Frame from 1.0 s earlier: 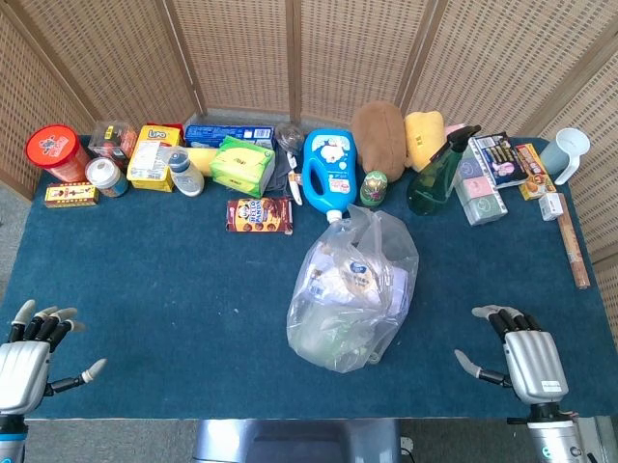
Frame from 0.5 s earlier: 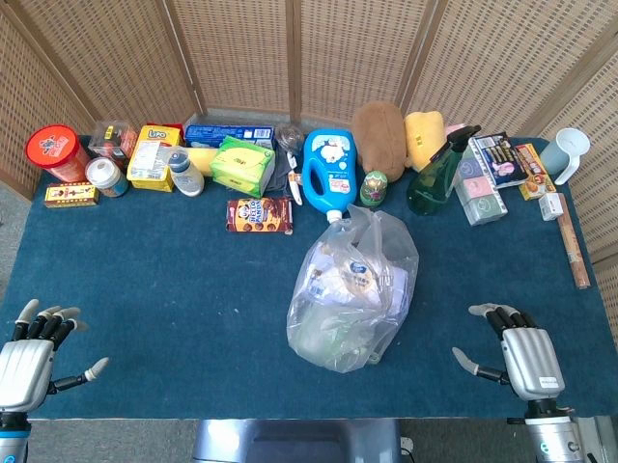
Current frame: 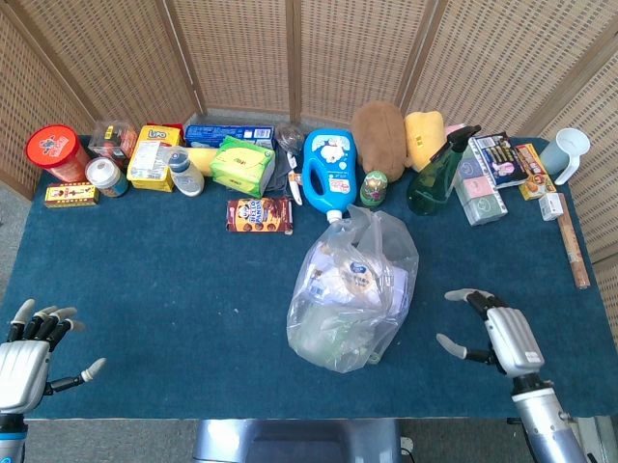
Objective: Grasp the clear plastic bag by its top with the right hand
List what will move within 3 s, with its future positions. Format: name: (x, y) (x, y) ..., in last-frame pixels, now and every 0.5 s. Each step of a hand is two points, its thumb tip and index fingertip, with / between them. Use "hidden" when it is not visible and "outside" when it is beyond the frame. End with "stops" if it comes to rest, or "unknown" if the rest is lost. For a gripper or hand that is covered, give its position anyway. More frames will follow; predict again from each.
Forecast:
clear plastic bag with groceries: (352, 290) (352, 290) (352, 290) (351, 291) (350, 284) (361, 272) (373, 262)
right robot hand: (437, 336)/(445, 296) (411, 314)/(414, 283) (360, 309)/(356, 281) (322, 294)/(310, 281) (325, 267)/(326, 262) (368, 224)/(391, 237) (395, 208)/(422, 221)

